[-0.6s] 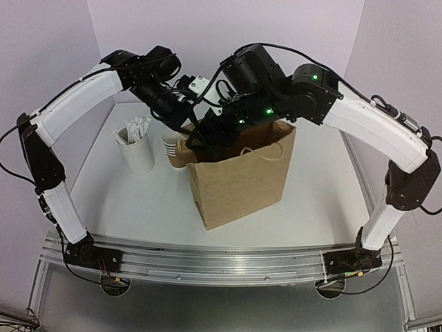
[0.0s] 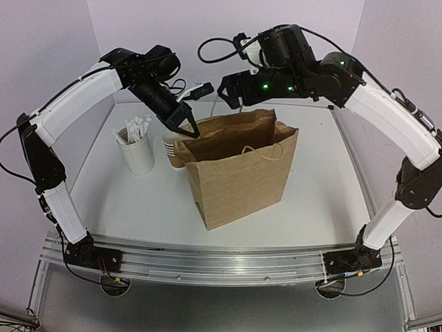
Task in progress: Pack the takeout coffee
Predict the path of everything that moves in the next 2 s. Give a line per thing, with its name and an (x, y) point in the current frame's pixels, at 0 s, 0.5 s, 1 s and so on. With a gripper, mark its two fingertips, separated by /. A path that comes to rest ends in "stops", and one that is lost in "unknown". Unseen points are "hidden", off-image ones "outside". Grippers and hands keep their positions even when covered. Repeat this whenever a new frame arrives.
left gripper: (199, 134)/(196, 137) (210, 130)/(208, 132) (211, 129)/(209, 131) (191, 91)/(189, 95) (108, 80)/(107, 84)
right gripper: (219, 93)/(233, 108) (259, 76)/(264, 91) (288, 89)/(289, 99) (325, 98)/(329, 100) (341, 139)/(345, 142)

